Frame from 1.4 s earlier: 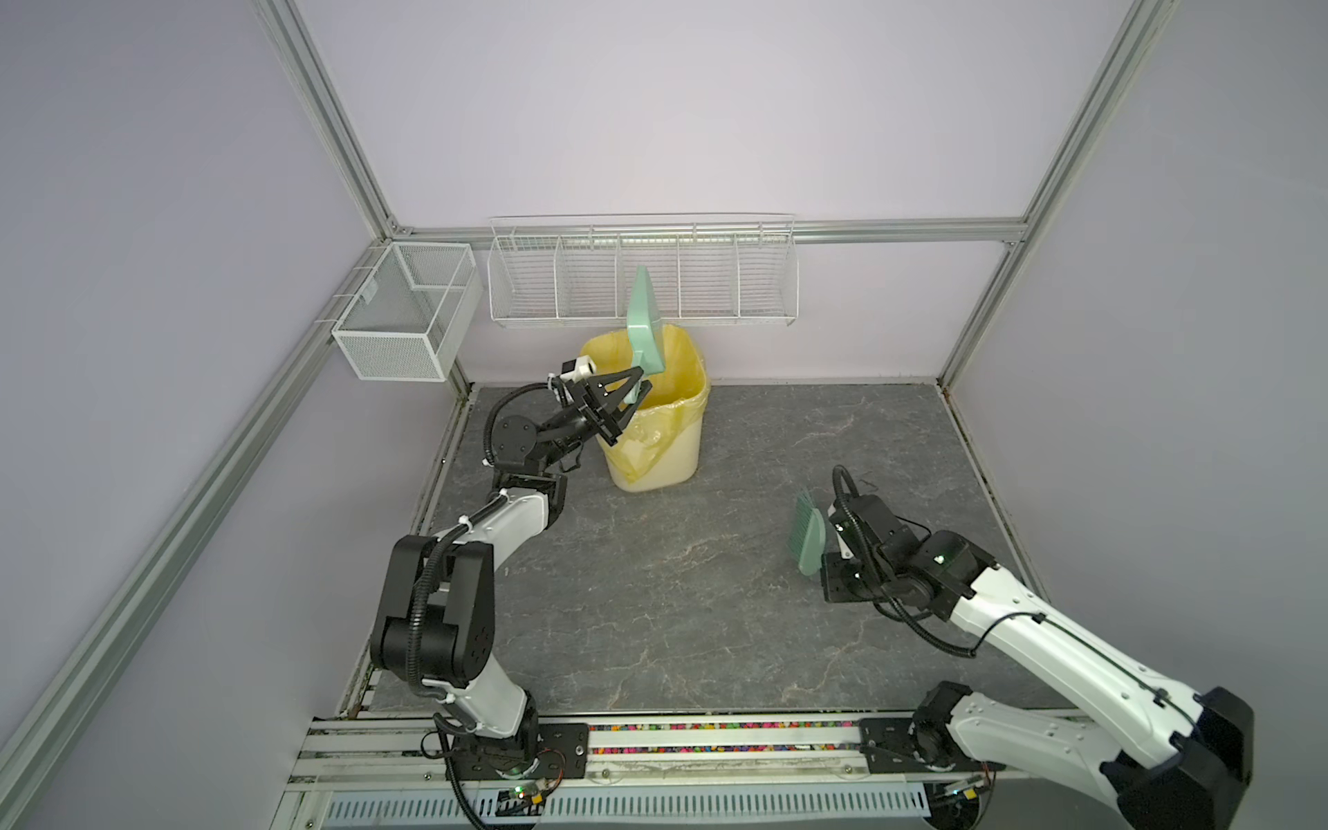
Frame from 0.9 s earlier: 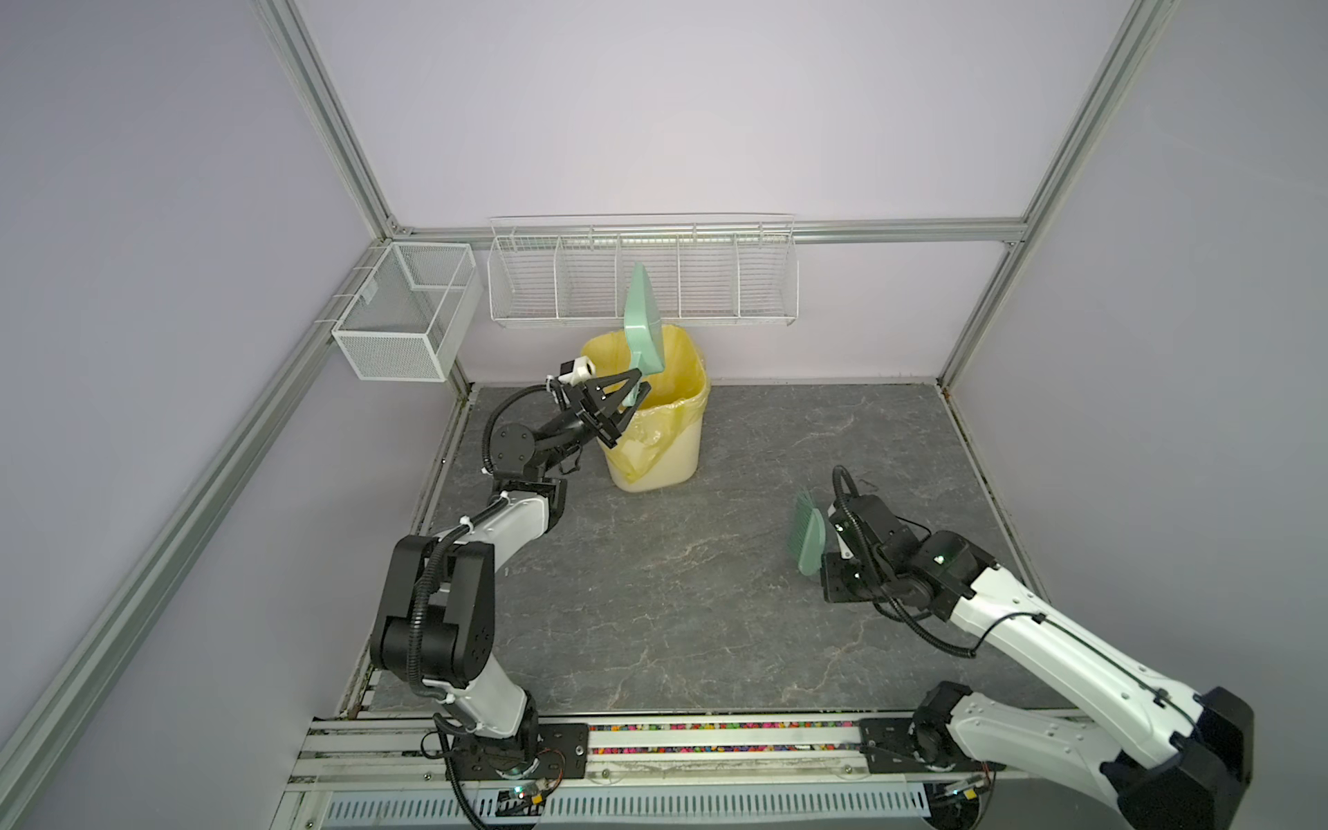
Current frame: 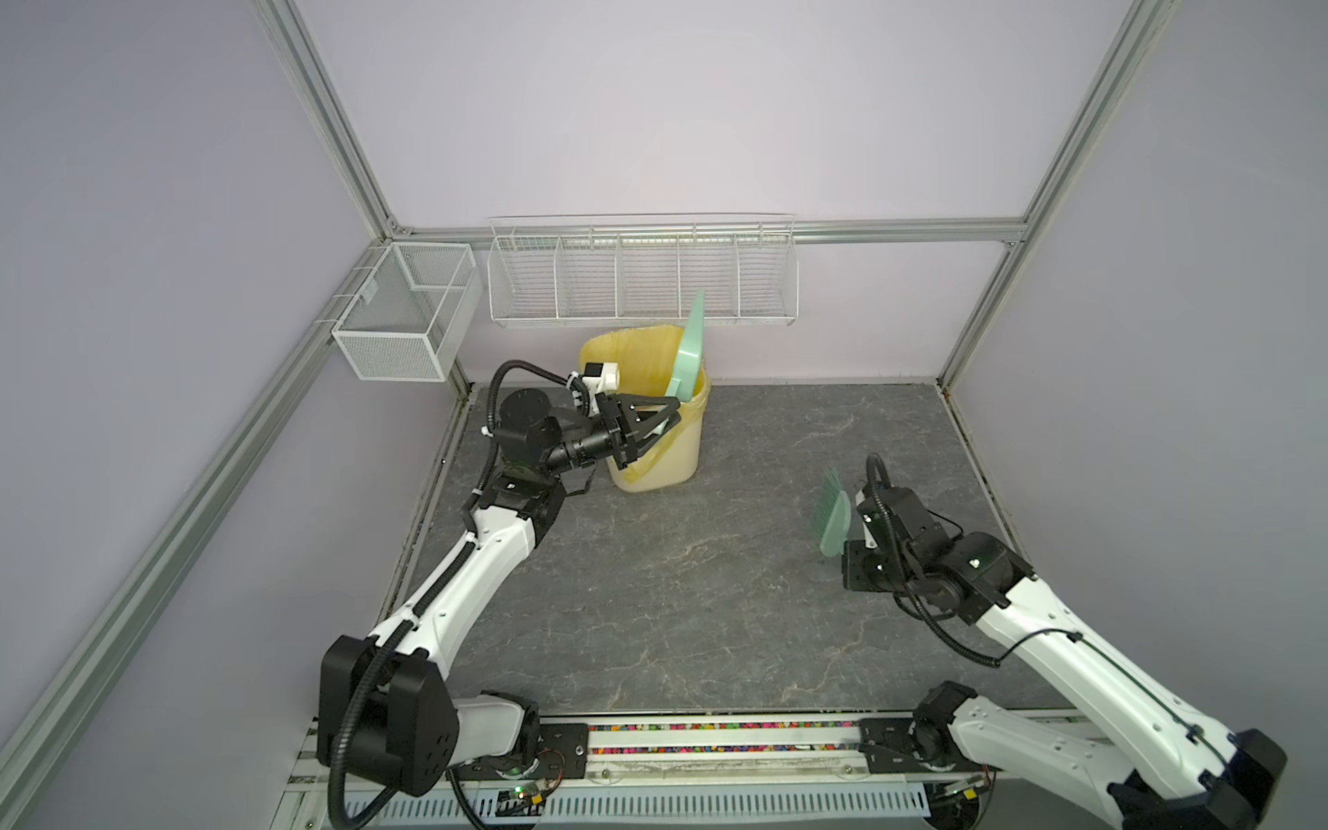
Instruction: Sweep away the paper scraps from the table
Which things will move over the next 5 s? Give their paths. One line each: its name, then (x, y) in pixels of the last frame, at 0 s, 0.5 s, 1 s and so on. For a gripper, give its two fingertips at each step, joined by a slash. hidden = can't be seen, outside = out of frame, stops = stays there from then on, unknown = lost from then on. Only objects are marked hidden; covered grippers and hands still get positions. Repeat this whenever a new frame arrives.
green dustpan: (687, 357) (721, 402) (754, 447) (772, 479) (779, 499) (778, 504) (772, 497) stops
green hand brush: (832, 519) (846, 497) (860, 476) (861, 443) (838, 436) (814, 452) (799, 465) (784, 479) (782, 483) stops
left gripper: (674, 403)/(678, 417) (701, 445)/(708, 456) (728, 487)/(737, 495) (742, 515)/(752, 521) (750, 527)/(762, 533) (755, 527)/(768, 533) (753, 522)/(768, 528) (751, 517)/(768, 523) (746, 521)/(764, 529) (741, 525)/(759, 535) (737, 529)/(755, 542)
right gripper: (842, 558)/(851, 548) (856, 539)/(865, 529) (870, 520)/(878, 510) (871, 493)/(879, 482) (849, 486)/(858, 476) (825, 497)/(833, 487) (807, 506)/(815, 497) (789, 515)/(797, 506) (793, 511)/(802, 499) (798, 508)/(808, 492) (803, 504)/(813, 486)

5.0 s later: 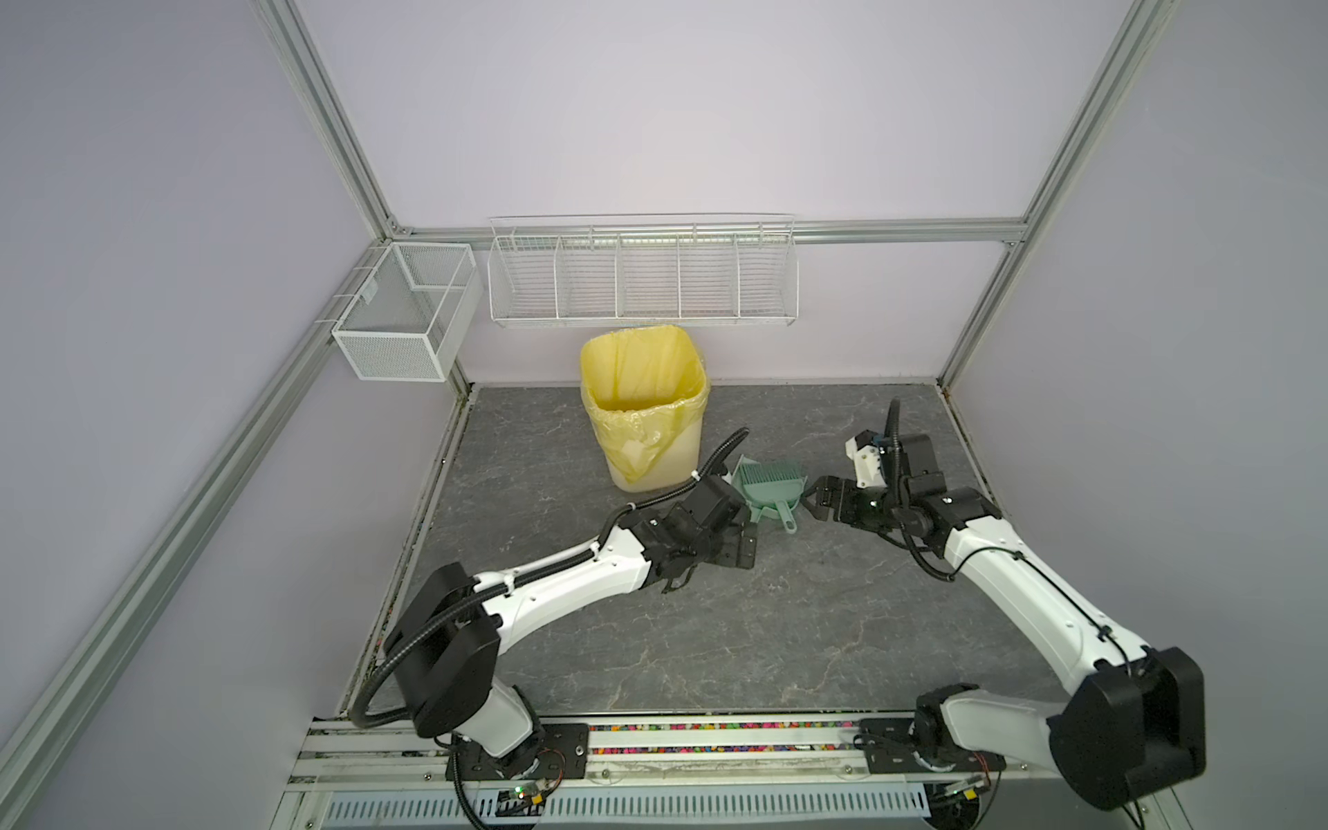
left gripper: (737, 529)/(755, 542) (648, 514)/(666, 532) (569, 491)/(587, 517) (542, 493)/(566, 513) (510, 496)/(546, 505) (490, 489)/(538, 488) (490, 488)/(539, 488) stops
right gripper: (803, 504)/(813, 486) (824, 513)/(834, 494) (853, 521)/(860, 500) (868, 534)/(875, 511) (874, 529)/(893, 509) (880, 512)/(918, 497) (886, 500)/(930, 490) (879, 498)/(922, 488) (871, 496)/(915, 487) stops

